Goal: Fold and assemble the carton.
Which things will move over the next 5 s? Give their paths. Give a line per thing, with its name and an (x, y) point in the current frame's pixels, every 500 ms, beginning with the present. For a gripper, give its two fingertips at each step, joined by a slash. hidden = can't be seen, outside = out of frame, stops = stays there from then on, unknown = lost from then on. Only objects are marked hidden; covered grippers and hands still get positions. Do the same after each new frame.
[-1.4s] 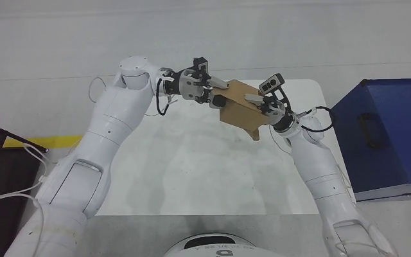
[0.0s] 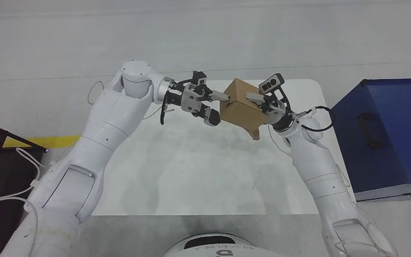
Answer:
brown cardboard carton: (245, 107) (245, 107) (244, 107) (244, 107) (250, 108) (256, 110) (262, 116) (262, 125) (262, 125) (262, 125) (251, 120)
robot's left gripper: (221, 120)/(230, 96) (222, 121)/(232, 97) (223, 123)/(235, 97) (211, 119)/(219, 82) (190, 113)/(183, 75) (184, 107)/(174, 71) (148, 98)/(123, 65) stops
robot's right gripper: (245, 94)/(244, 94) (244, 94)/(244, 94) (244, 94)/(243, 94) (244, 93)/(244, 94) (245, 89)/(244, 89) (231, 86)/(230, 86) (244, 117)/(244, 117) (236, 131)/(254, 126) (224, 129)/(261, 116) (266, 115)/(282, 129) (249, 95)/(268, 110)

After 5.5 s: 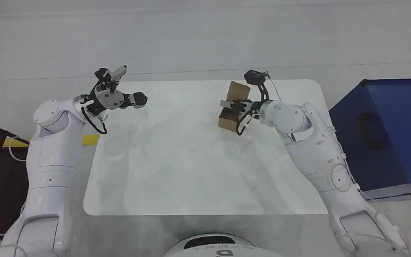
brown cardboard carton: (232, 111) (232, 110) (232, 110) (231, 110) (229, 115) (227, 119) (223, 120) (219, 118) (220, 119) (225, 120) (228, 121)
robot's left gripper: (148, 98)/(123, 65) (148, 98)/(123, 65) (148, 98)/(123, 65) (148, 98)/(123, 65) (148, 98)/(123, 65) (148, 98)/(123, 65) (142, 110)/(156, 88) (169, 113)/(195, 96) (192, 118)/(211, 112) (198, 116)/(219, 112) (198, 119)/(224, 114)
robot's right gripper: (219, 103)/(243, 105) (253, 108)/(270, 116) (242, 107)/(255, 111) (234, 110)/(248, 113) (240, 116)/(240, 116) (235, 118)/(237, 118) (231, 118)/(237, 121) stops

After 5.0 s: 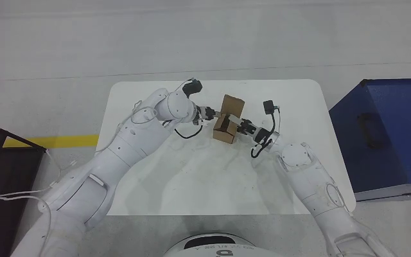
brown cardboard carton: (228, 121) (226, 122) (224, 123) (218, 116) (213, 112) (211, 111) (215, 114) stops
robot's left gripper: (198, 119)/(224, 114) (200, 121)/(224, 119) (199, 123)/(223, 123) (210, 117)/(210, 118) (193, 110)/(215, 108) (165, 102)/(194, 91) (177, 96)/(207, 87) (182, 100)/(211, 94) (175, 95)/(202, 87) (184, 87)/(213, 75) (194, 96)/(222, 86)
robot's right gripper: (230, 116)/(237, 123) (228, 118)/(236, 124) (226, 120)/(234, 125) (234, 117)/(239, 123) (239, 118)/(242, 119) (228, 122)/(248, 114) (215, 128)/(245, 118) (214, 128)/(244, 119) (213, 130)/(243, 120) stops

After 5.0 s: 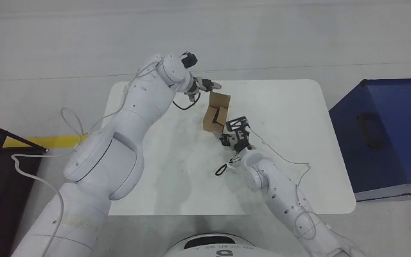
robot's left gripper: (194, 96)/(222, 86) (192, 102)/(217, 99) (193, 102)/(220, 101) (192, 113)/(220, 114) (190, 116)/(218, 118) (191, 115)/(219, 118) (191, 116)/(218, 118) (190, 117)/(218, 120) (190, 117)/(217, 120) (182, 97)/(207, 94) (152, 101)/(169, 91)
robot's right gripper: (211, 133)/(241, 122) (214, 131)/(244, 122) (218, 131)/(248, 122) (215, 132)/(245, 123) (223, 129)/(250, 120) (221, 122)/(251, 118) (215, 130)/(244, 120) (215, 130)/(238, 121) (227, 126)/(241, 122) (224, 134)/(248, 119) (224, 133)/(247, 108)

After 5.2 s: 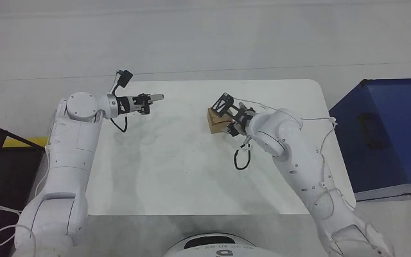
robot's left gripper: (150, 107)/(163, 96) (150, 107)/(163, 95) (150, 107)/(163, 95) (150, 107)/(163, 95) (150, 107)/(163, 95) (150, 107)/(163, 95) (150, 107)/(163, 95) (150, 107)/(163, 95) (150, 107)/(163, 95) (161, 117)/(178, 111) (170, 121)/(191, 119)
robot's right gripper: (221, 133)/(244, 106) (214, 124)/(235, 99) (215, 127)/(230, 107) (217, 120)/(225, 110) (207, 152)/(221, 133) (195, 122)/(225, 104) (204, 119)/(229, 103) (215, 112)/(223, 107) (204, 110)/(232, 100) (223, 105)/(239, 111) (220, 114)/(231, 118)

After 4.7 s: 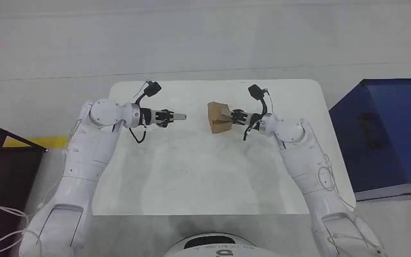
robot's left gripper: (168, 120)/(186, 117) (174, 121)/(196, 119) (178, 113)/(204, 113) (180, 110)/(206, 110) (179, 109)/(206, 108) (178, 110)/(204, 109) (181, 110)/(207, 110) (181, 110)/(207, 110) (179, 108)/(205, 107) (182, 110)/(209, 112) (181, 108)/(209, 112)
robot's right gripper: (220, 110)/(233, 115) (219, 114)/(231, 118) (220, 113)/(229, 117) (218, 113)/(227, 117) (218, 114)/(227, 117) (219, 113)/(227, 117) (216, 115)/(225, 119) stops

